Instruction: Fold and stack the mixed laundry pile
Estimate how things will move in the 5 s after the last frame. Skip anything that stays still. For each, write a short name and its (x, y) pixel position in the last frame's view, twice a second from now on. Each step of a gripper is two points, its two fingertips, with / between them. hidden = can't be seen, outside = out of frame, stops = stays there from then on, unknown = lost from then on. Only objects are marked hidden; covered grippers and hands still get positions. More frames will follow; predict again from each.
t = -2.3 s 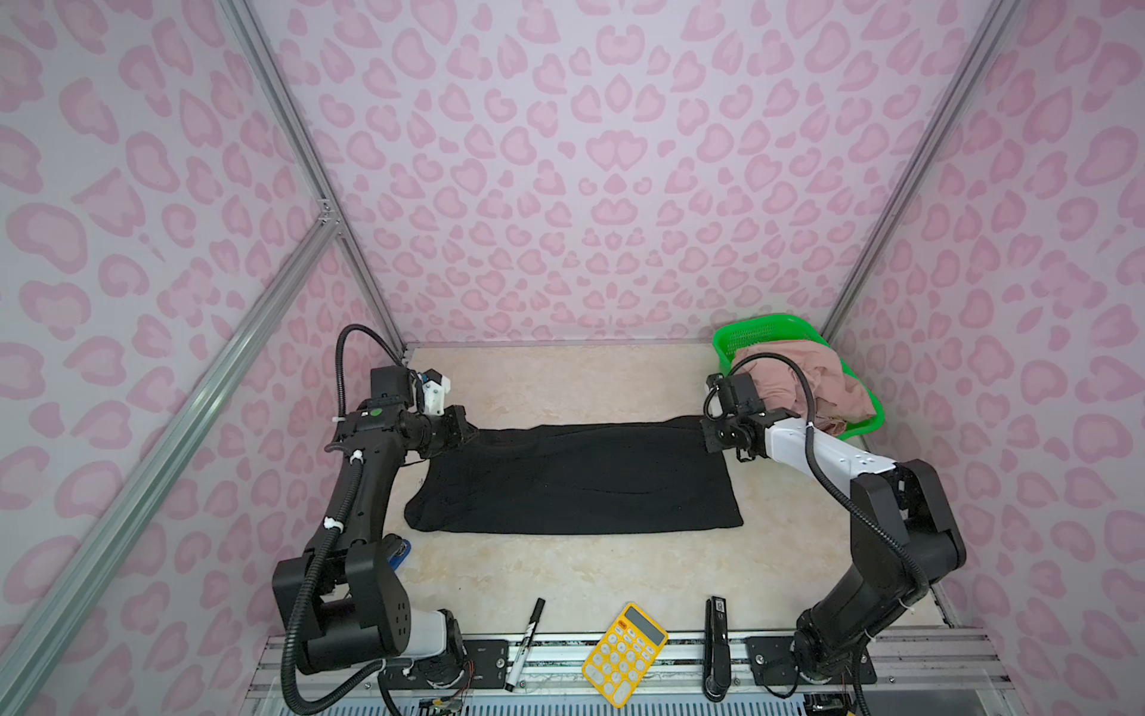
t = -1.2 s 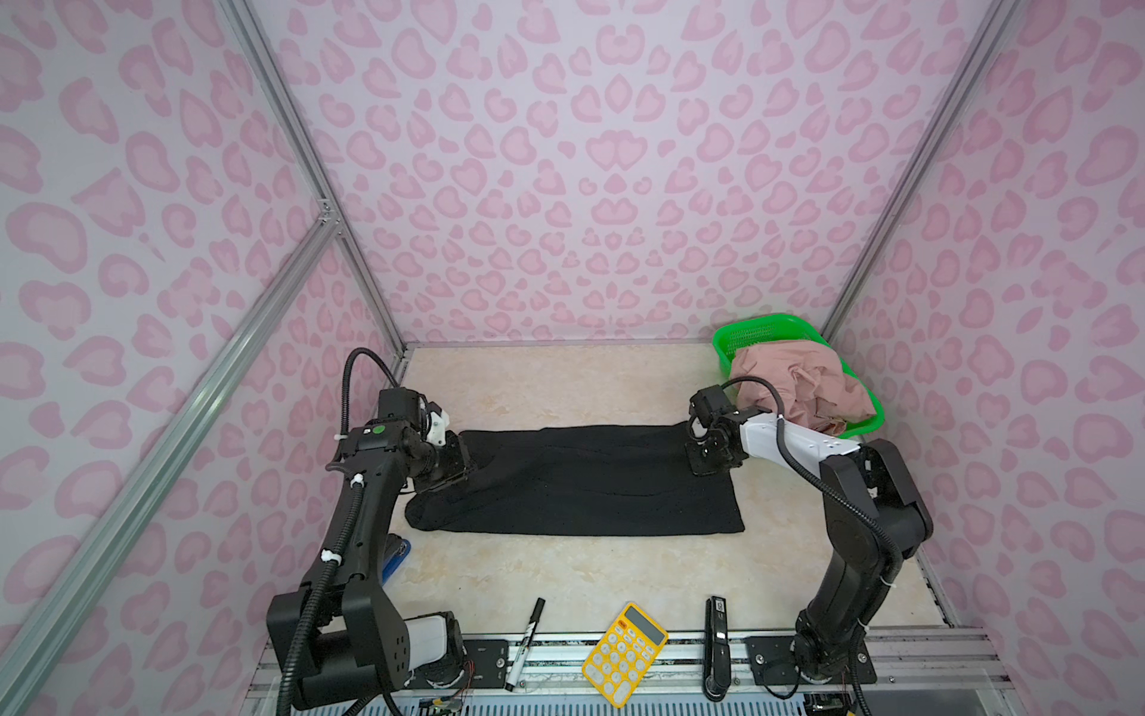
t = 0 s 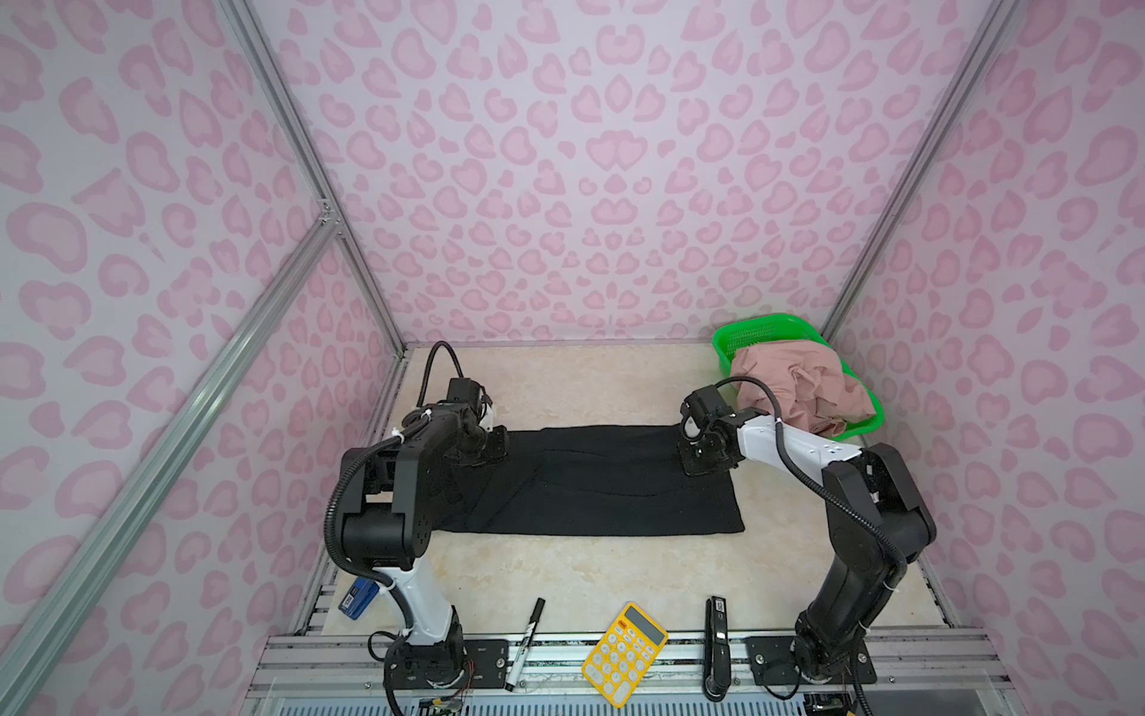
robot's left gripper: (503, 459)/(510, 457) (518, 454)/(519, 453) (529, 496)/(553, 492) (451, 445)/(473, 432) (453, 441)/(462, 436) (438, 407)/(438, 406) (432, 416)/(446, 401) (463, 447)/(478, 439) (487, 427)/(495, 423) (512, 400)/(520, 396) (442, 427)/(471, 409)
robot's right gripper: (687, 467)/(693, 466) (691, 467)/(697, 466) (691, 465)/(697, 464) (691, 459)/(700, 458) (697, 461)/(707, 460) (697, 456)/(706, 456) (695, 455)/(704, 454) (695, 466)/(703, 465) (694, 500)/(702, 498) (675, 498)/(685, 496) (590, 423)/(608, 412)

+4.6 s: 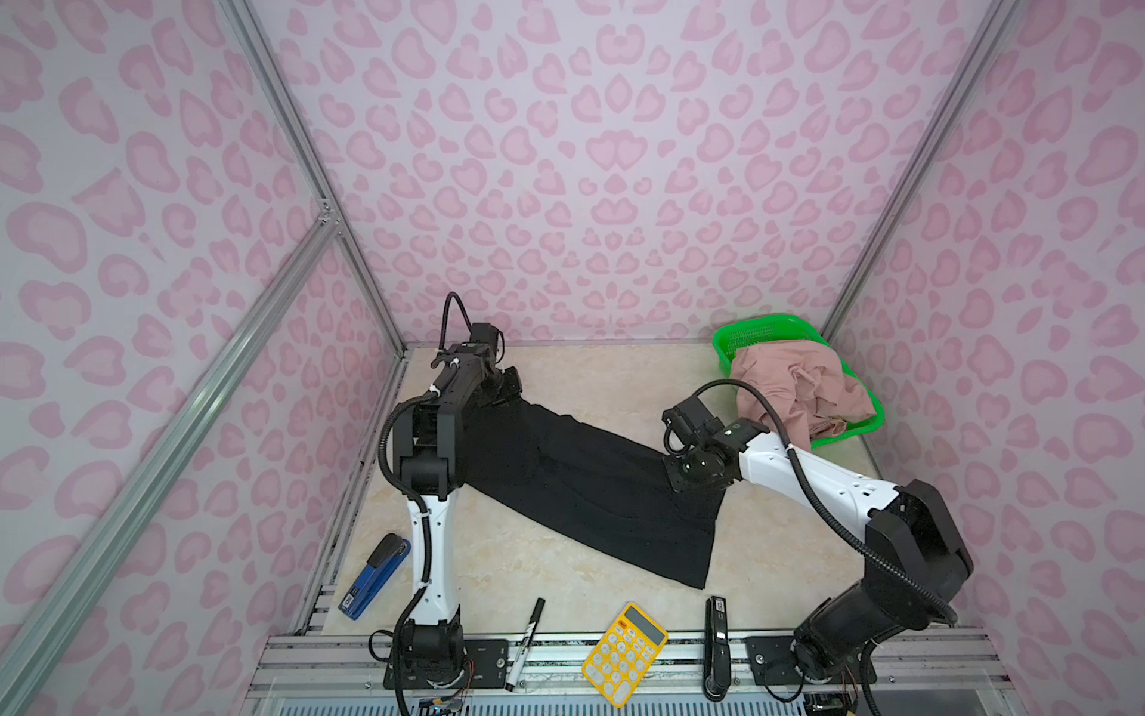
black garment: (581, 487) (581, 483) (583, 483) (603, 475) (623, 469) (640, 466) (658, 462) (649, 461) (639, 460) (618, 460) (610, 461)
robot's left gripper: (509, 401)/(521, 396) (429, 427)/(462, 406) (422, 454)/(457, 430) (420, 464)/(456, 441) (440, 469)/(476, 449) (530, 469)/(559, 461) (606, 509)/(630, 506) (636, 547)/(657, 545) (637, 536)/(637, 536) (562, 515)/(562, 514) (555, 535)/(576, 533)
robot's right gripper: (667, 479)/(682, 475) (569, 417)/(587, 404) (538, 425)/(555, 415) (548, 416)/(549, 416) (628, 387)/(629, 387) (659, 393)/(676, 390) (720, 480)/(741, 478) (743, 515)/(765, 516) (733, 525)/(750, 526) (666, 534)/(681, 532) (669, 539)/(688, 539)

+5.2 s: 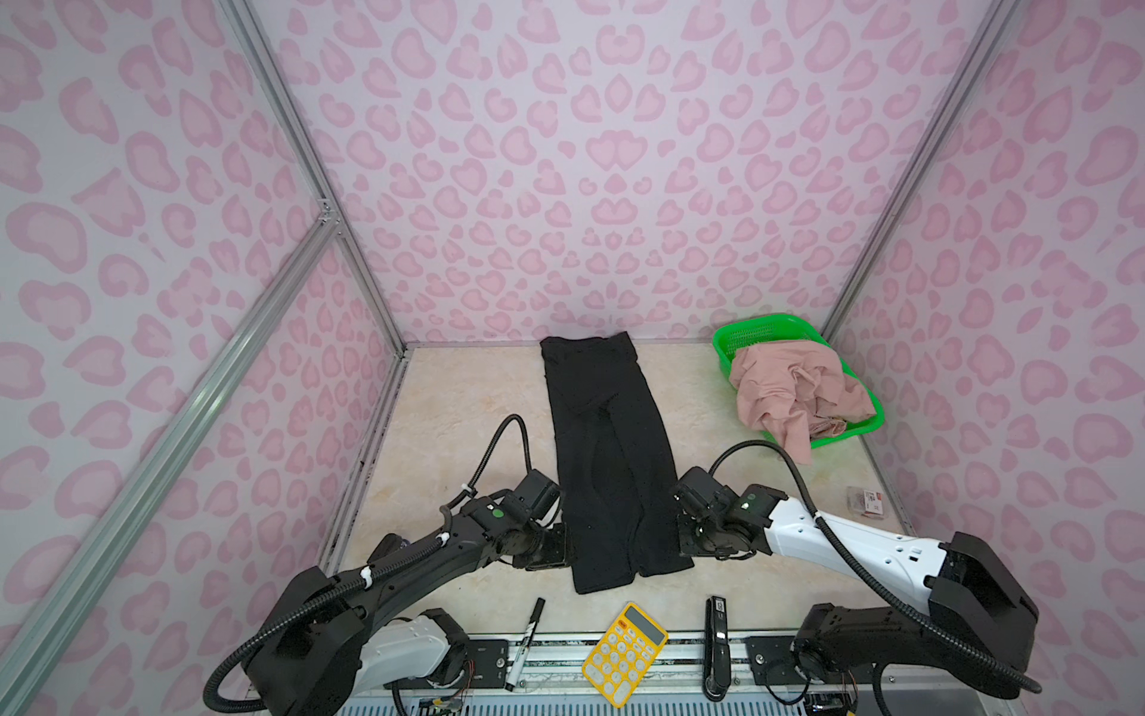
black garment: (612, 462) (611, 462) (611, 463) (615, 466) (615, 460) (607, 435) (606, 425) (604, 418) stops
robot's left gripper: (559, 559)/(577, 557) (569, 584)/(586, 581) (583, 588)/(586, 588) (576, 589)/(577, 589) (573, 588)/(574, 588) (563, 514)/(564, 514) (559, 456)/(560, 456) (557, 438)/(558, 438) (545, 421)/(560, 413) (519, 434)/(536, 427) (495, 487)/(525, 477)
robot's right gripper: (677, 541)/(698, 542) (677, 558)/(699, 560) (678, 560)/(692, 561) (707, 562)/(708, 562) (699, 561)/(700, 561) (695, 489)/(696, 489) (669, 435)/(670, 435) (658, 418)/(659, 418) (655, 402)/(669, 401) (612, 443)/(618, 440) (601, 414)/(604, 414)

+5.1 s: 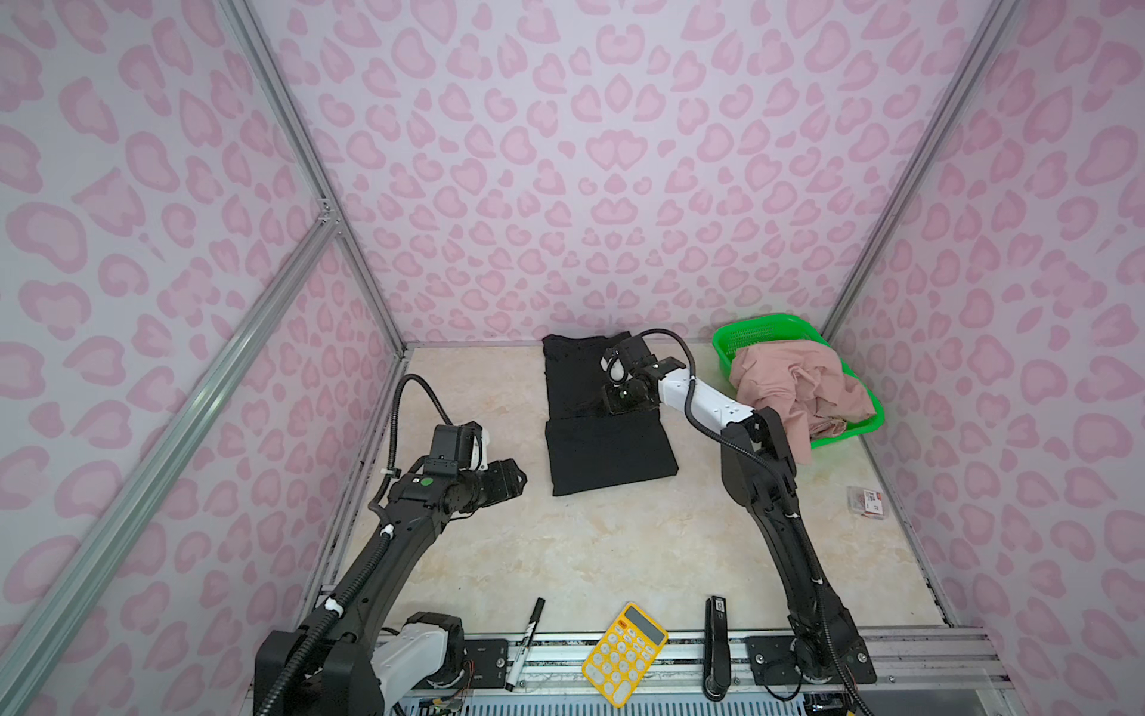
black garment: (603, 415) (603, 415) (603, 415) (606, 427) (613, 449) (625, 471) (626, 447) (624, 435) stops
robot's left gripper: (496, 489)/(525, 478) (528, 491)/(553, 484) (548, 493)/(567, 486) (568, 495)/(569, 495) (566, 537)/(567, 537) (564, 549)/(565, 549) (569, 460)/(570, 459) (571, 414)/(571, 413) (554, 399)/(568, 387) (545, 433)/(554, 427) (559, 453)/(568, 450)
robot's right gripper: (603, 407)/(606, 407) (643, 414)/(660, 411) (665, 472)/(686, 471) (668, 471)/(671, 471) (678, 524)/(679, 524) (708, 539)/(709, 539) (700, 451)/(701, 451) (674, 396)/(674, 396) (654, 378)/(671, 379) (655, 428)/(671, 423) (676, 437)/(692, 435)

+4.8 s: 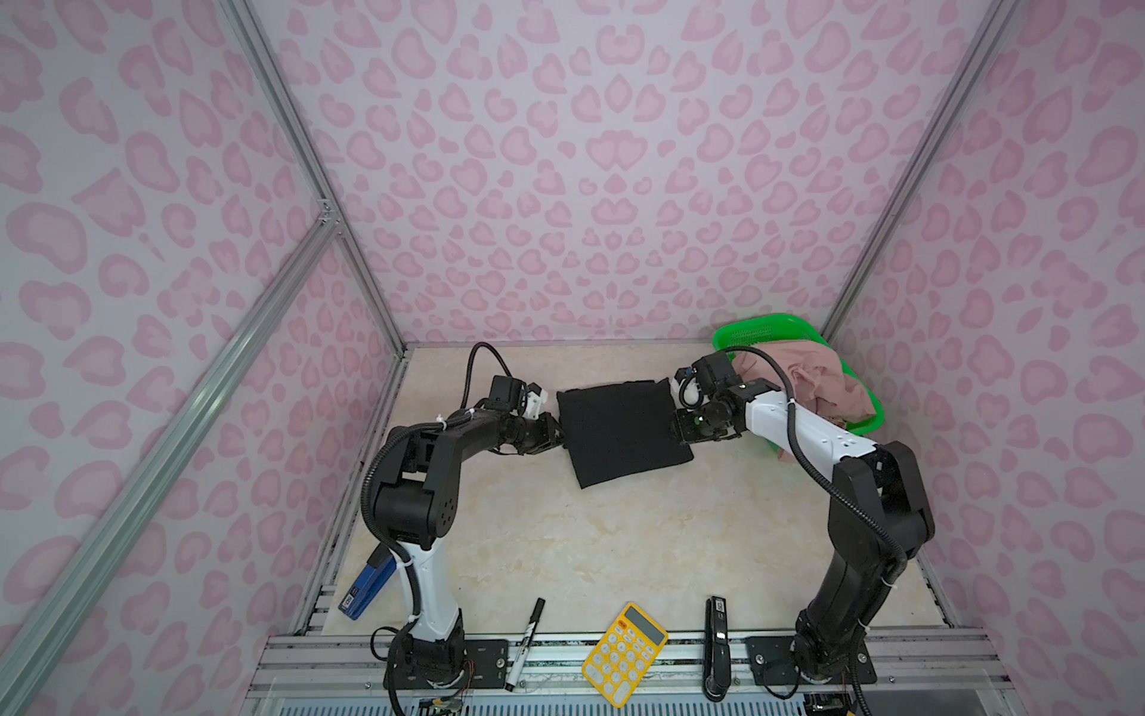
black garment: (624, 431) (624, 431) (624, 431) (627, 437) (630, 445) (630, 448) (628, 450) (626, 451) (610, 442) (568, 418) (493, 392)
robot's left gripper: (563, 440)/(570, 437) (553, 447)/(563, 444) (575, 441)/(575, 441) (583, 455)/(584, 454) (598, 492)/(604, 488) (571, 492)/(590, 483) (582, 452)/(584, 451) (551, 443)/(573, 435) (575, 464)/(593, 460) (541, 429)/(543, 428) (445, 375)/(448, 374)
robot's right gripper: (668, 435)/(684, 433) (678, 441)/(695, 440) (681, 443)/(698, 442) (677, 446)/(693, 445) (674, 443)/(689, 441) (679, 434)/(696, 432) (679, 473)/(691, 472) (675, 475)/(691, 475) (684, 459)/(703, 459) (717, 443)/(739, 443) (728, 446)/(750, 446)

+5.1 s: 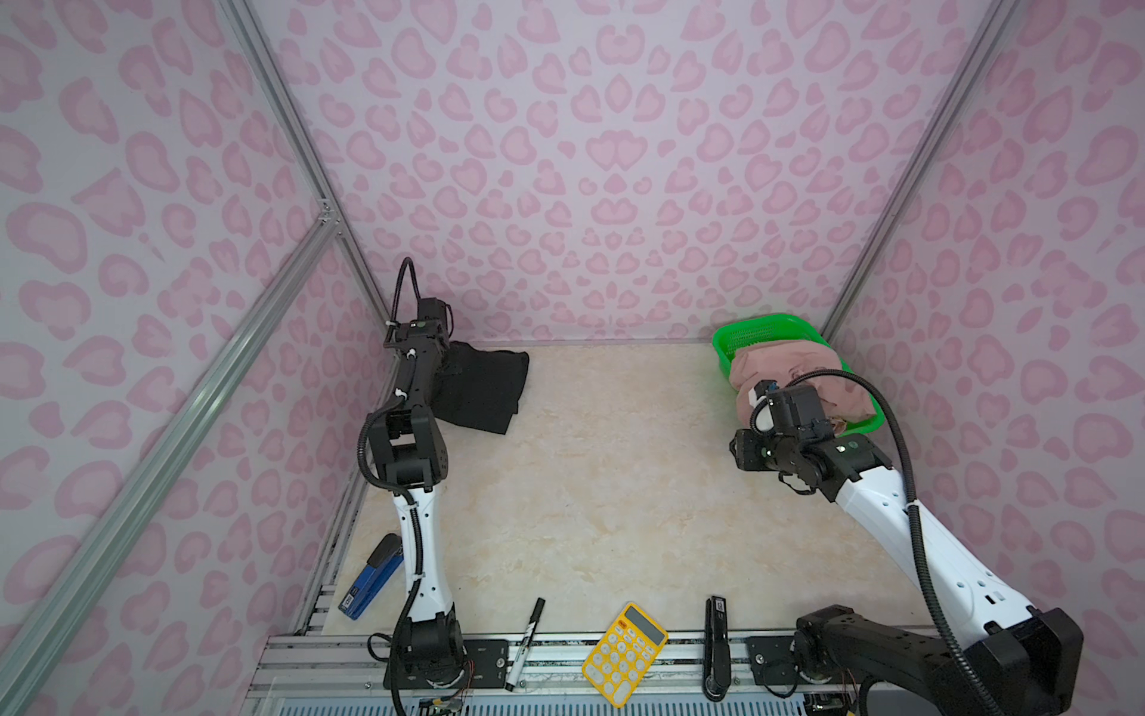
robot's left gripper: (439, 374)/(442, 374) (392, 380)/(416, 378) (412, 402)/(445, 394) (443, 386)/(485, 378) (454, 400)/(478, 393) (441, 418)/(458, 410) (428, 395)/(434, 392) (408, 399)/(427, 390) (397, 398)/(418, 390) (411, 370)/(446, 361) (479, 424)/(513, 419)
robot's right gripper: (731, 446)/(754, 446) (744, 443)/(767, 443) (776, 399)/(803, 402) (763, 374)/(792, 379) (757, 379)/(785, 383) (761, 382)/(789, 386) (767, 384)/(796, 388) (769, 384)/(799, 388) (768, 387)/(797, 391) (760, 376)/(792, 379) (756, 374)/(761, 374)

